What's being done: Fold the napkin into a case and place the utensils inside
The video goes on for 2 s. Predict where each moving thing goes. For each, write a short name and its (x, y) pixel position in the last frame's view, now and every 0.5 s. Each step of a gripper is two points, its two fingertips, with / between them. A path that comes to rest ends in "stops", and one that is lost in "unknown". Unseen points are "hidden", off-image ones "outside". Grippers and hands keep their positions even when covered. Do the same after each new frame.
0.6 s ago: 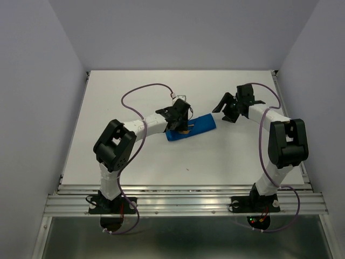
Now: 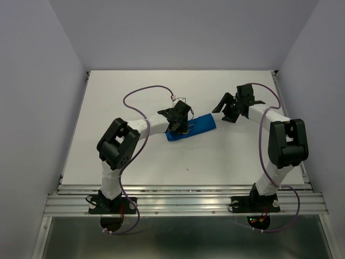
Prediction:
robot's left gripper: (176, 129)/(184, 130) (172, 123)/(181, 123) (168, 131)/(173, 131) (167, 131)/(172, 131) (158, 105)/(167, 105)
robot's right gripper: (213, 112)/(221, 118) (215, 112)/(224, 118) (215, 112)/(224, 119) (215, 113)/(224, 119) (232, 109)/(246, 118)

